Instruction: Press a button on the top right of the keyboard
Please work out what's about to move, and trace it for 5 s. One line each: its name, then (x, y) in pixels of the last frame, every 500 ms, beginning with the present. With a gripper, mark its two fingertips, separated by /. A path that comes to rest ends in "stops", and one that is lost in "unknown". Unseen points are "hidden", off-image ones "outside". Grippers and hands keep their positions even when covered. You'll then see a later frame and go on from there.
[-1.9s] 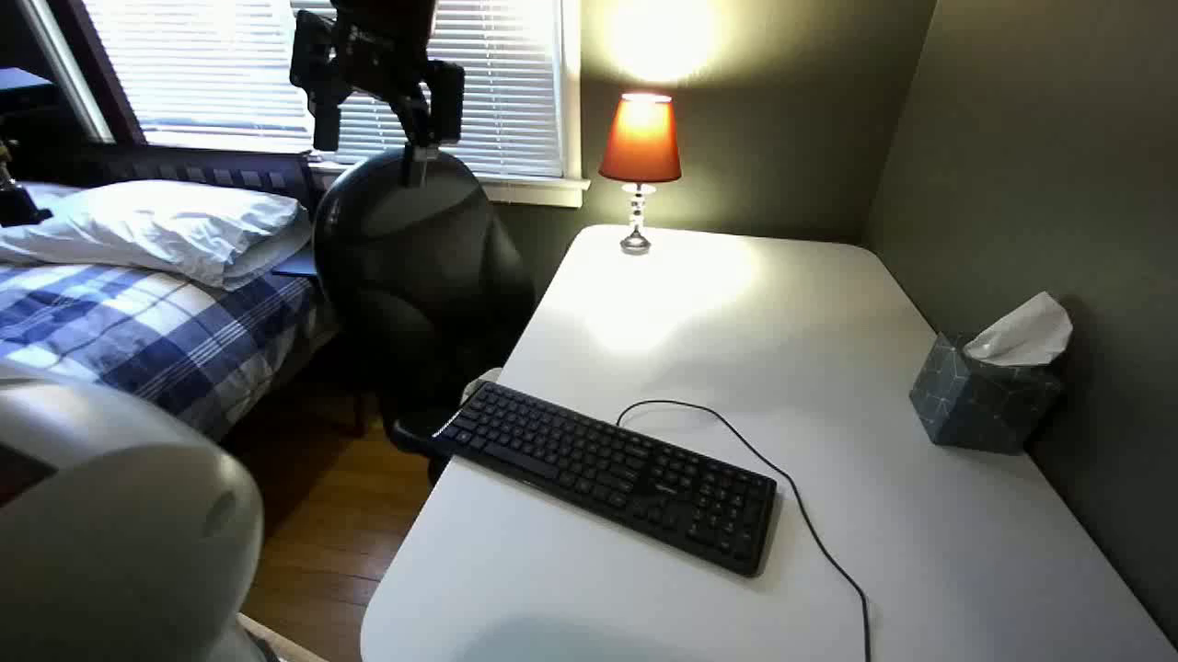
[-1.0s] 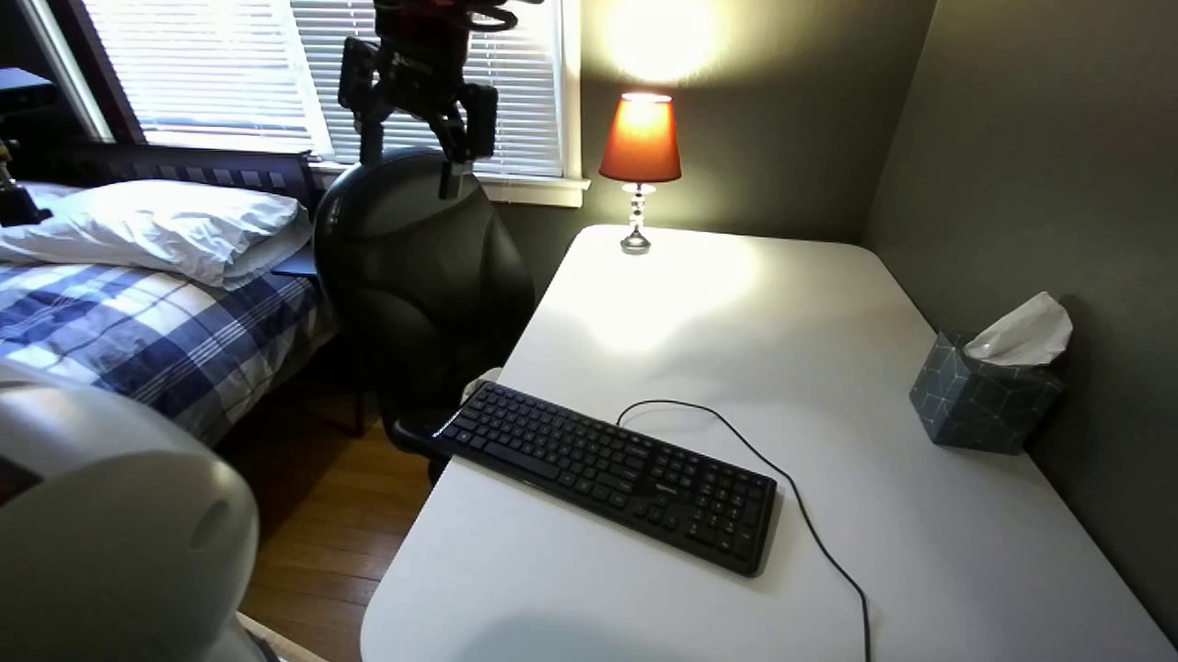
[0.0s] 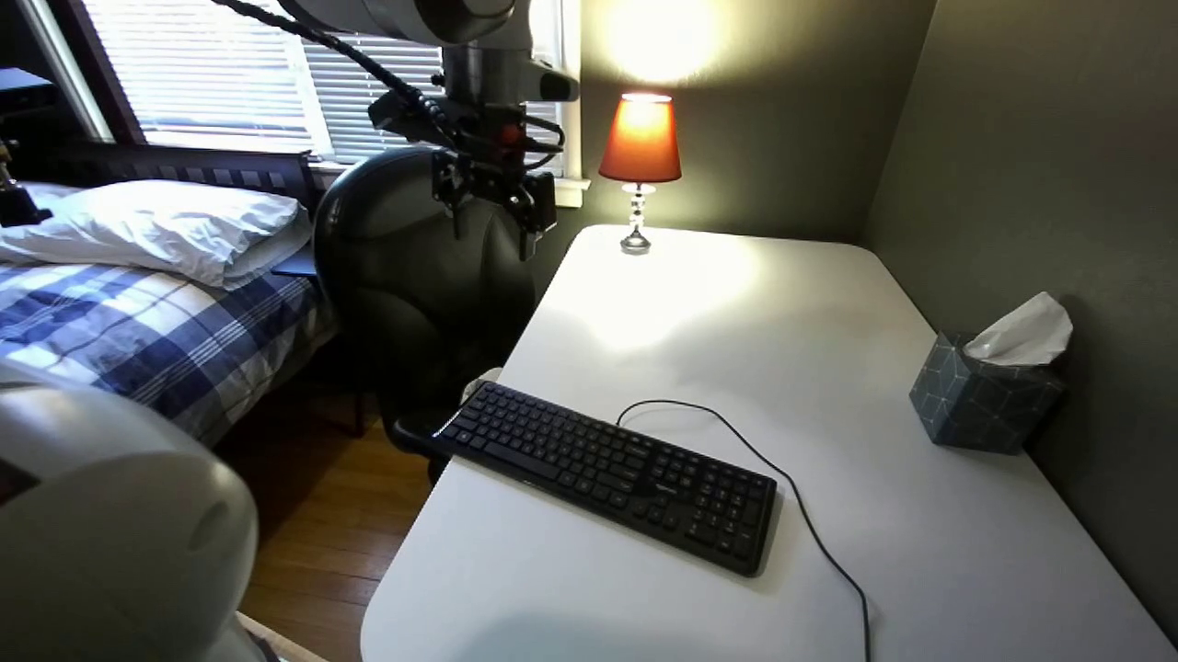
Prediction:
gripper: (527, 259)/(467, 241) (540, 304)/(483, 285) (550, 334)/(496, 315) (550, 337)/(496, 317) (538, 352)/(508, 341) (526, 355)/(526, 355) (529, 360)/(529, 360) (532, 364)/(532, 364) (534, 374)/(534, 374) (538, 382)/(537, 382) (538, 393)/(538, 392)

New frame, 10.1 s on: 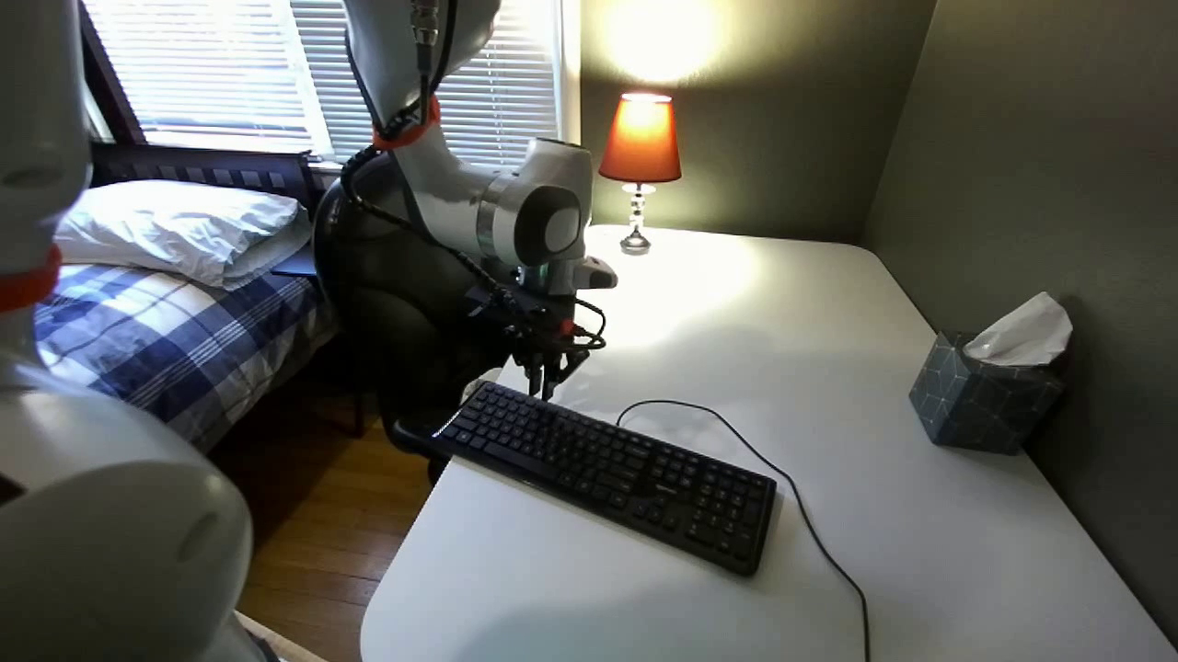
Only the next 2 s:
gripper: (547, 398)/(536, 394) (560, 395)/(521, 380) (564, 384)/(515, 365) (564, 370)/(514, 350) (562, 353)/(511, 332)

